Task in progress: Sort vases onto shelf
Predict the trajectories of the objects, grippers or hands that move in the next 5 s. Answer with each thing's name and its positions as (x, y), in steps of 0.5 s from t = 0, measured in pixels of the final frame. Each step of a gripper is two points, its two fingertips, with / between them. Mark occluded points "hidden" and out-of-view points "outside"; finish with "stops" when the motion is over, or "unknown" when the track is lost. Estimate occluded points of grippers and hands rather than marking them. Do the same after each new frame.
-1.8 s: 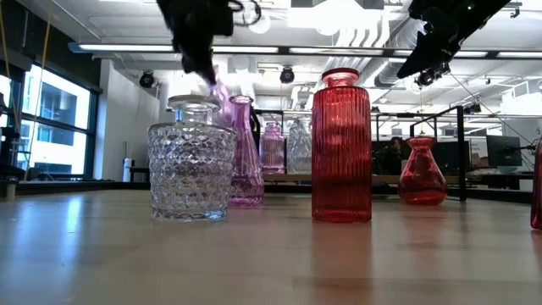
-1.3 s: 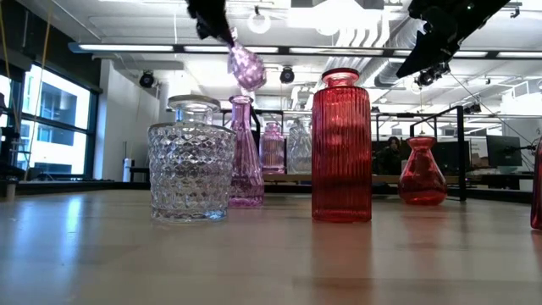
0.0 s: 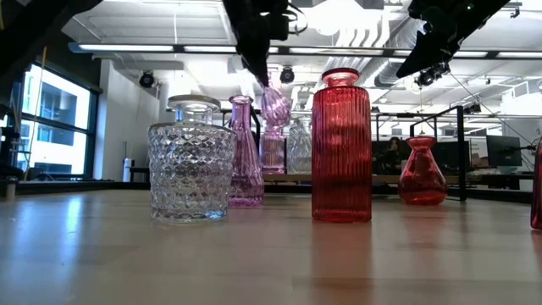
pink textured bulb vase: (275, 103) (274, 121) (273, 136) (271, 140) (271, 141) (270, 143) (270, 147) stops
robot's left gripper: (266, 86)/(266, 86) (267, 99)/(267, 98) (265, 119)/(266, 118) (263, 119)/(264, 119) (264, 121)/(265, 120) (263, 123)/(263, 122) (265, 123)/(266, 121) (270, 123)/(272, 122) (274, 94)/(275, 93) (284, 95)/(283, 94) (276, 137)/(276, 137)
robot's right gripper: (397, 76)/(397, 76) (399, 97)/(399, 97) (399, 96)/(399, 96) (399, 96)/(399, 96) (399, 96)/(399, 96) (399, 96)/(399, 96) (399, 96)/(399, 96) (399, 96)/(399, 96) (398, 95)/(398, 95) (398, 96)/(398, 96) (402, 99)/(402, 99)

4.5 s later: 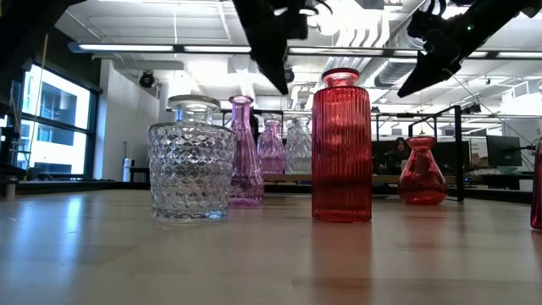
robot's left gripper: (284, 95)/(283, 94) (276, 137)/(276, 137) (280, 136)/(280, 136) (277, 148)/(277, 148) (276, 149)/(276, 149) (299, 80)/(299, 80) (242, 72)/(242, 72) (225, 92)/(225, 92) (219, 100)/(219, 100) stops
robot's right gripper: (398, 96)/(398, 96) (402, 99)/(402, 99) (402, 99)/(402, 99) (402, 99)/(402, 99) (402, 99)/(402, 99) (397, 92)/(397, 92) (336, 81)/(336, 81) (276, 105)/(276, 105) (270, 126)/(270, 126) (264, 140)/(264, 140) (266, 147)/(266, 147)

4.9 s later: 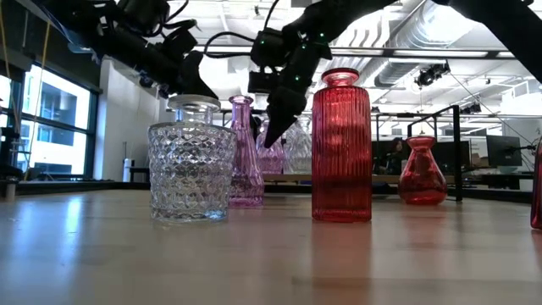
robot's left gripper: (218, 99)/(218, 99) (223, 93)/(223, 93) (223, 92)/(223, 92) (226, 88)/(226, 88) (226, 88)/(226, 88) (228, 84)/(228, 84) stops
robot's right gripper: (266, 147)/(266, 147) (263, 145)/(263, 145) (264, 145)/(264, 145) (261, 144)/(261, 144) (263, 145)/(263, 145) (267, 146)/(267, 146) (269, 146)/(269, 146) (265, 144)/(265, 144) (264, 126)/(264, 126) (274, 119)/(274, 119) (282, 123)/(282, 123)

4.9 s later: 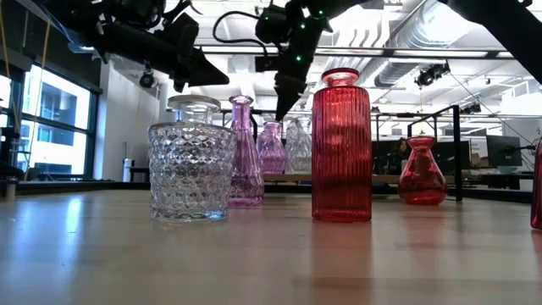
pink textured bulb vase: (271, 150) (271, 150) (271, 150) (271, 150) (269, 150) (269, 150) (269, 150) (269, 150) (251, 159) (217, 176) (206, 180)
clear swirled glass vase: (298, 150) (298, 150) (298, 150) (298, 150) (298, 150) (298, 150) (298, 150) (300, 150) (306, 150) (314, 151) (316, 151)
robot's left gripper: (230, 81)/(230, 81) (230, 81)/(230, 81) (230, 81)/(230, 81) (230, 80)/(230, 80) (230, 80)/(230, 80) (230, 80)/(230, 80) (230, 80)/(230, 80) (230, 80)/(230, 80) (230, 81)/(230, 81) (213, 114)/(213, 114) (195, 125)/(195, 125)
robot's right gripper: (278, 122)/(278, 122) (288, 125)/(288, 125) (286, 125)/(286, 125) (283, 125)/(283, 125) (280, 124)/(280, 124) (281, 125)/(281, 125) (278, 124)/(278, 124) (279, 125)/(279, 125) (278, 157)/(278, 157) (264, 120)/(264, 120) (252, 100)/(252, 100)

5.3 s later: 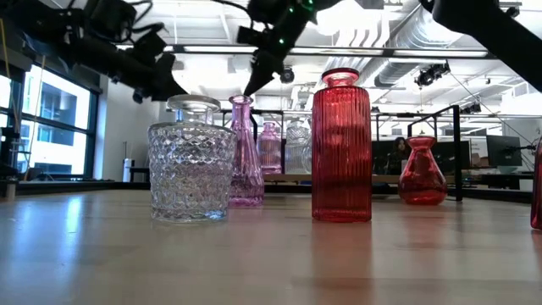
robot's left gripper: (193, 99)/(193, 99) (189, 66)/(189, 66) (197, 70)/(198, 69) (180, 124)/(184, 124) (173, 148)/(171, 150) (176, 162)/(172, 164) (182, 172)/(179, 174) (178, 173)/(178, 173) (187, 173)/(189, 175) (176, 182)/(176, 183) (183, 157)/(183, 157)
robot's right gripper: (246, 96)/(246, 96) (272, 57)/(272, 57) (314, 9)/(314, 9) (331, 13)/(331, 13) (331, 15)/(331, 15) (331, 15)/(331, 15) (332, 14)/(332, 14) (332, 14)/(332, 14) (336, 9)/(336, 9) outside outside

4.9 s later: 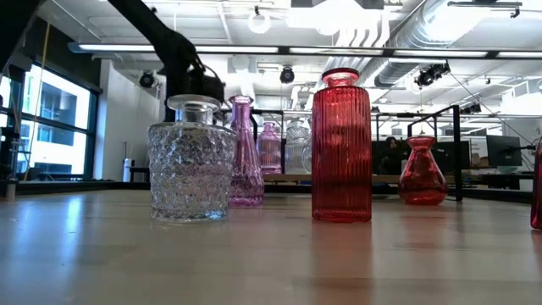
pink textured bulb vase: (203, 180) (203, 180) (203, 180) (203, 180) (203, 180) (202, 166) (215, 129) (250, 70) (269, 51) (279, 58) (289, 65)
robot's left gripper: (176, 167)/(176, 167) (179, 155)/(176, 155) (186, 171)/(183, 172) (189, 181)/(187, 182) (186, 186)/(185, 189) (172, 178)/(170, 181) (186, 102)/(185, 103) (232, 51)/(234, 50) (257, 69)/(258, 67) (268, 64)/(271, 60) (272, 83)/(276, 77)
robot's right gripper: outside outside outside outside outside outside (348, 2)/(348, 2) (347, 11)/(347, 11) (327, 11)/(327, 11) (310, 16)/(310, 16) (314, 34)/(314, 34)

